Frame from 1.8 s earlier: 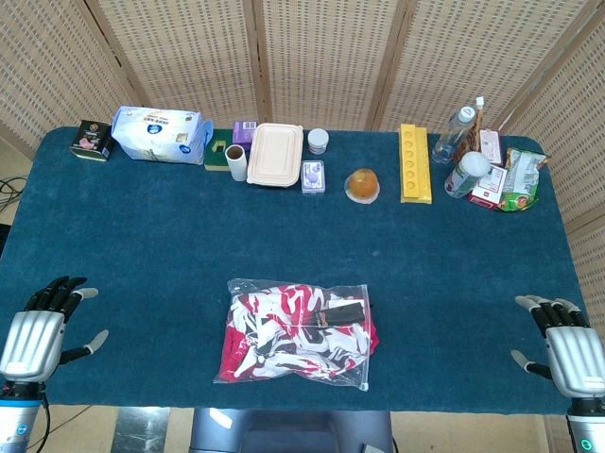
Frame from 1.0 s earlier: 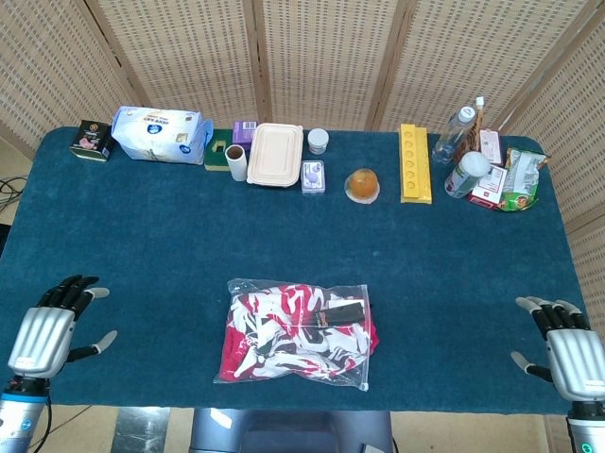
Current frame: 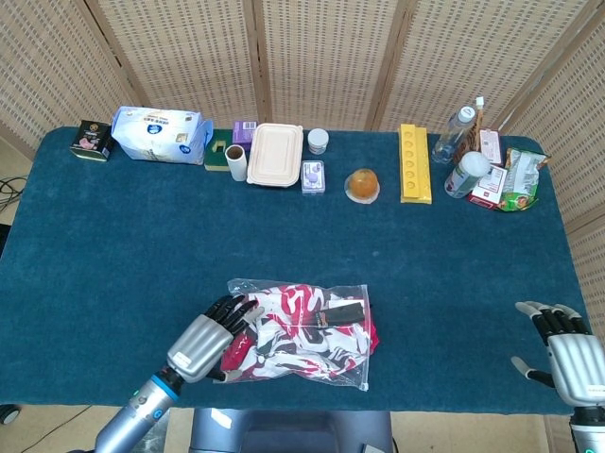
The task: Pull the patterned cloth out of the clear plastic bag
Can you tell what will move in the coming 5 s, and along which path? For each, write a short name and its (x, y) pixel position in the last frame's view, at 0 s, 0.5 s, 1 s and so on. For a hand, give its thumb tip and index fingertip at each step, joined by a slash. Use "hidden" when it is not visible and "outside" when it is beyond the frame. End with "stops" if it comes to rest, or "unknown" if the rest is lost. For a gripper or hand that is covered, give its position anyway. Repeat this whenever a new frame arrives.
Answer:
clear plastic bag: (295, 332) (301, 328) (297, 318) (296, 315) (296, 315) (296, 315) (285, 316) (277, 310) (271, 294) (276, 294) (281, 304)
red, white and grey patterned cloth: (298, 331) (303, 327) (298, 318) (296, 316) (296, 316) (296, 316) (290, 318) (286, 310) (279, 288) (284, 288) (291, 300)
left robot hand: (240, 374)/(263, 310) (248, 351)/(265, 290) (238, 303)/(254, 241) (233, 317)/(266, 257) (256, 332)/(305, 288) (279, 332)/(335, 302) (292, 327)/(322, 307) (289, 314)/(306, 292) (264, 295)/(273, 269) (260, 297)/(268, 272) (274, 307)/(285, 286)
right robot hand: (512, 359)/(516, 305) (514, 359)/(518, 305) (510, 358)/(514, 303) (509, 357)/(512, 302) (517, 357)/(524, 304) (526, 358)/(536, 304) (525, 357)/(535, 303) (518, 353)/(525, 300) (493, 335)/(495, 284) (459, 302)/(456, 253) (424, 303)/(410, 256)

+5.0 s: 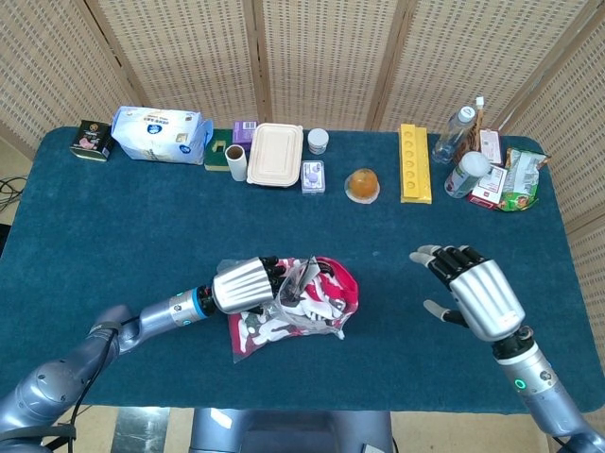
clear plastic bag: (281, 304) (288, 308) (291, 309) (294, 311) (295, 311) (294, 312) (296, 313) (299, 314) stops
red, white and grey patterned cloth: (291, 300) (299, 305) (301, 307) (303, 308) (303, 308) (302, 308) (302, 309) (305, 310) (306, 311) stops
left robot hand: (274, 307)/(285, 286) (284, 310)/(297, 293) (287, 312)/(300, 298) (290, 314)/(304, 302) (292, 315)/(308, 304) (294, 316)/(310, 305) (297, 317)/(315, 307) (293, 314)/(319, 299) (290, 304)/(329, 273) (248, 294)/(282, 257) (216, 302)/(241, 262)
right robot hand: (424, 303)/(410, 256) (386, 319)/(361, 277) (374, 318)/(349, 279) (365, 315)/(343, 282) (360, 311)/(344, 285) (360, 309)/(342, 283) (359, 305)/(344, 280) (365, 306)/(354, 280) (374, 305)/(364, 279) (384, 305)/(377, 279) (388, 306)/(382, 280)

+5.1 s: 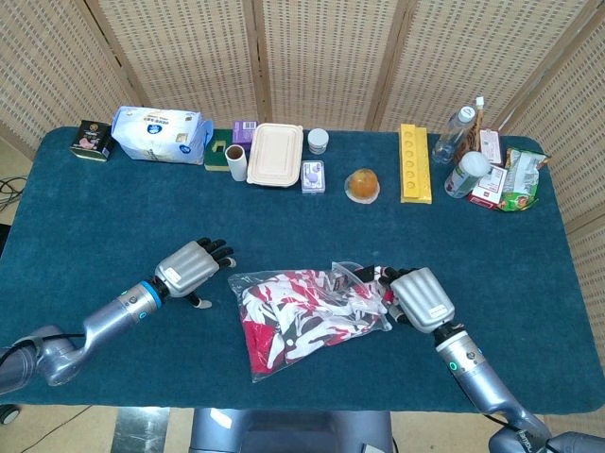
clear plastic bag: (303, 314) (304, 314) (311, 314) (303, 307) (272, 302) (240, 296) (195, 292) (154, 286) (156, 292) (169, 300) (158, 305)
red, white and grey patterned cloth: (310, 313) (310, 313) (314, 312) (310, 307) (293, 301) (287, 294) (299, 287) (314, 285) (320, 289) stops
left robot hand: (211, 304)/(234, 264) (231, 301)/(248, 264) (248, 292)/(255, 272) (242, 284)/(245, 272) (205, 279)/(206, 269) (168, 273)/(168, 264) (121, 269)/(119, 257) (77, 264)/(74, 252) (78, 270)/(71, 255) (90, 283)/(79, 216) (76, 293)/(63, 228)
right robot hand: (389, 306)/(382, 280) (389, 306)/(382, 280) (390, 306)/(383, 281) (391, 305)/(384, 281) (386, 303)/(380, 283) (389, 300)/(384, 280) (405, 291)/(402, 273) (428, 282)/(426, 265) (440, 282)/(438, 266) (439, 299)/(425, 239) (449, 303)/(436, 240)

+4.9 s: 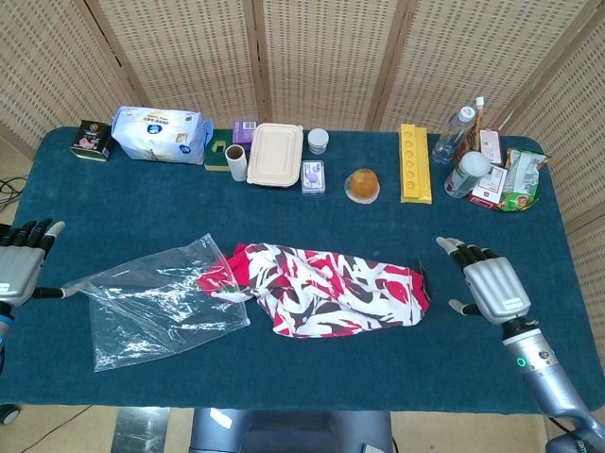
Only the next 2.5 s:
clear plastic bag: (162, 303) (146, 312) (138, 319) (144, 319) stops
left robot hand: (78, 289)/(63, 224) (68, 309)/(60, 244) (71, 322)/(67, 255) (72, 324)/(60, 255) (47, 324)/(16, 257) (41, 332)/(5, 268)
right robot hand: (450, 302)/(438, 240) (445, 305)/(431, 243) (443, 307)/(429, 245) (447, 311)/(434, 248) (459, 314)/(453, 250) (484, 327)/(486, 265)

